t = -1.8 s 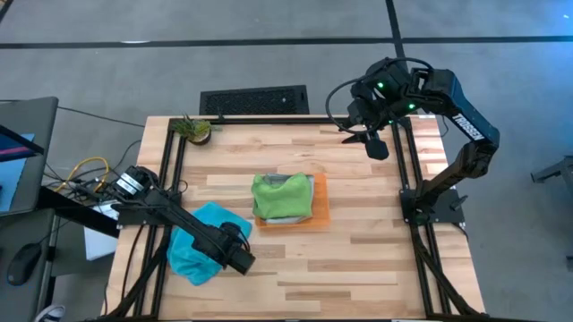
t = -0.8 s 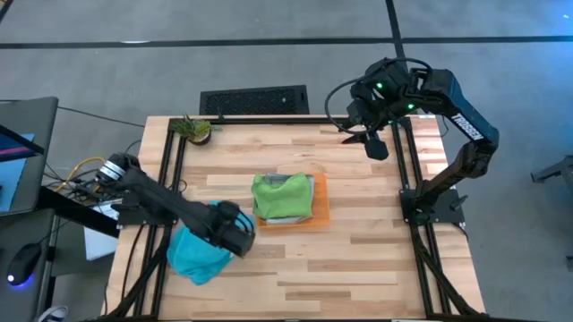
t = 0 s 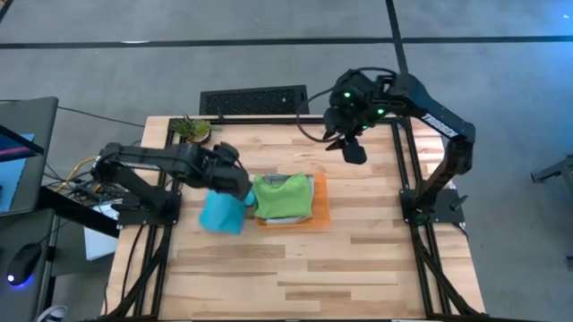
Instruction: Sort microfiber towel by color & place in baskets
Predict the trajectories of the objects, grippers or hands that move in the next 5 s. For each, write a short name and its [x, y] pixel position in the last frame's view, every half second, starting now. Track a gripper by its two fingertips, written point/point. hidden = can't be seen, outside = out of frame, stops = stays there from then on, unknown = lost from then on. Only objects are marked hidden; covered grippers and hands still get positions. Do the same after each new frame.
blue microfiber towel: [226, 207] [234, 179] [240, 151] [242, 146] [245, 154] [246, 161] stops
robot's left gripper: [232, 174]/[232, 174] [232, 145]/[232, 145] [229, 113]/[229, 113] [232, 120]/[232, 120] [244, 149]/[244, 149] [248, 152]/[249, 154] [243, 146]/[247, 152] [233, 140]/[238, 144] [227, 142]/[231, 147] [230, 142]/[232, 146] [233, 143]/[234, 147]
robot's right gripper: [327, 151]/[324, 139] [299, 147]/[296, 135] [303, 137]/[301, 124] [317, 141]/[315, 128] [323, 142]/[321, 129] [325, 141]/[323, 129] [329, 132]/[328, 120] [331, 126]/[331, 114] [327, 121]/[328, 109] stops

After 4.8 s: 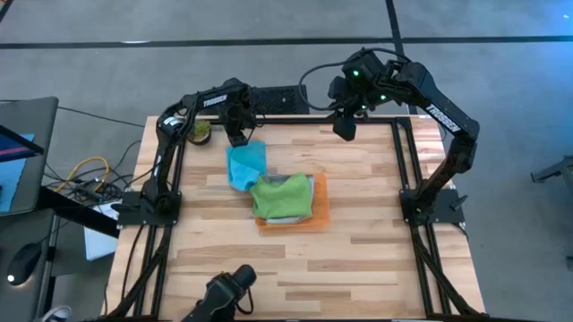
blue microfiber towel: [245, 165] [245, 165] [245, 165] [247, 159] [249, 153] [251, 147] [251, 136] [251, 137] [251, 138] [253, 138] [256, 135]
robot's left gripper: [233, 144]/[234, 148] [230, 143]/[232, 147] [230, 143]/[233, 147] [224, 150]/[225, 154] [231, 142]/[231, 142] [238, 111]/[239, 111] [244, 104]/[244, 104] stops
robot's right gripper: [326, 120]/[328, 109] [326, 120]/[328, 109] [326, 120]/[328, 109] [326, 120]/[328, 109] [326, 120]/[328, 109] [319, 116]/[321, 105] [288, 112]/[289, 101] [259, 116]/[259, 105] [253, 111]/[253, 100] [251, 123]/[250, 112] [260, 132]/[258, 122]

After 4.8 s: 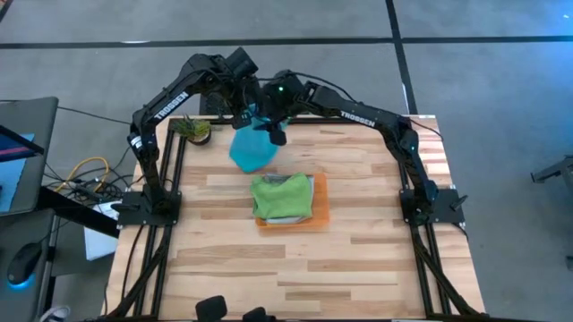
blue microfiber towel: [255, 139] [257, 130] [256, 124] [256, 122] [268, 124] [279, 123] [280, 118] [279, 124] [280, 134] [282, 146] [283, 151]
robot's left gripper: [246, 107]/[246, 107] [246, 95]/[246, 95] [240, 89]/[240, 89] [239, 89]/[239, 89] [236, 94]/[236, 94] [237, 106]/[237, 106] [244, 90]/[244, 90] [239, 94]/[239, 94] [245, 133]/[245, 133] [247, 158]/[247, 158] [249, 178]/[249, 178]
robot's right gripper: [254, 130]/[252, 119] [266, 133]/[264, 123] [269, 140]/[268, 131] [277, 145]/[276, 140] [290, 133]/[290, 133] [318, 107]/[318, 107] [324, 90]/[324, 90] [326, 91]/[326, 90] [329, 119]/[329, 119] [331, 148]/[331, 148] [331, 163]/[331, 162]

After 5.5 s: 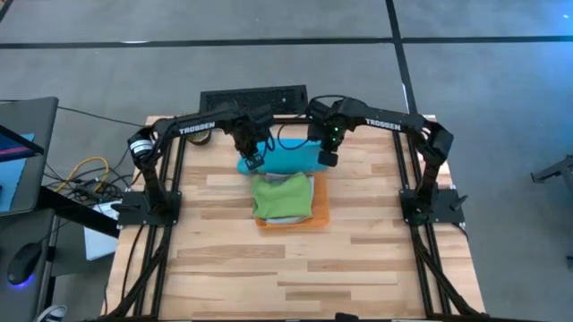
robot's left gripper: [248, 157]/[248, 157] [250, 146]/[250, 146] [247, 143]/[249, 149] [237, 152]/[241, 158] [238, 157]/[241, 163] [241, 159]/[242, 160] [232, 143]/[232, 143] [234, 143]/[235, 144] [230, 139]/[233, 144] [226, 149]/[230, 154] [234, 159]/[234, 166]
robot's right gripper: [326, 149]/[327, 149] [328, 145]/[328, 144] [326, 146]/[328, 140] [328, 144]/[332, 134] [329, 137]/[333, 129] [328, 137]/[332, 129] [327, 138]/[331, 130] [327, 138]/[331, 130] stops

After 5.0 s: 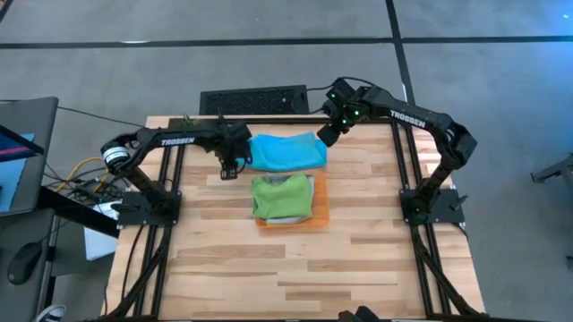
blue microfiber towel: [281, 152] [281, 152] [282, 152] [285, 151] [292, 149] [296, 148] [298, 150] [299, 151] stops
robot's left gripper: [234, 159]/[234, 166] [234, 160]/[233, 167] [232, 157]/[232, 162] [236, 146]/[236, 146] [260, 133]/[260, 133] [276, 123]/[276, 123] [288, 123]/[288, 123] [301, 131]/[301, 131] [313, 139]/[313, 139] [317, 139]/[315, 144] [322, 134]/[321, 140]
robot's right gripper: [323, 138]/[328, 133] [322, 138]/[328, 133] [322, 138]/[328, 133] [323, 138]/[328, 133] [326, 131]/[332, 126] [329, 127]/[335, 122] [328, 128]/[334, 122] [330, 129]/[336, 123] [339, 125]/[344, 119] stops

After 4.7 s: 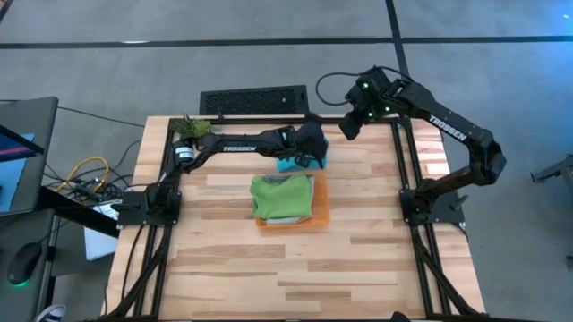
robot's left gripper: [320, 134]/[318, 139] [313, 135]/[312, 141] [282, 135]/[284, 140] [267, 124]/[269, 130] stops
robot's right gripper: [340, 124]/[345, 118] [343, 124]/[349, 118] [325, 136]/[327, 129] [307, 147]/[308, 139] [309, 154]/[309, 147] [310, 148]/[310, 140] [310, 143]/[310, 135] [315, 125]/[318, 117] [311, 142]/[311, 134] stops

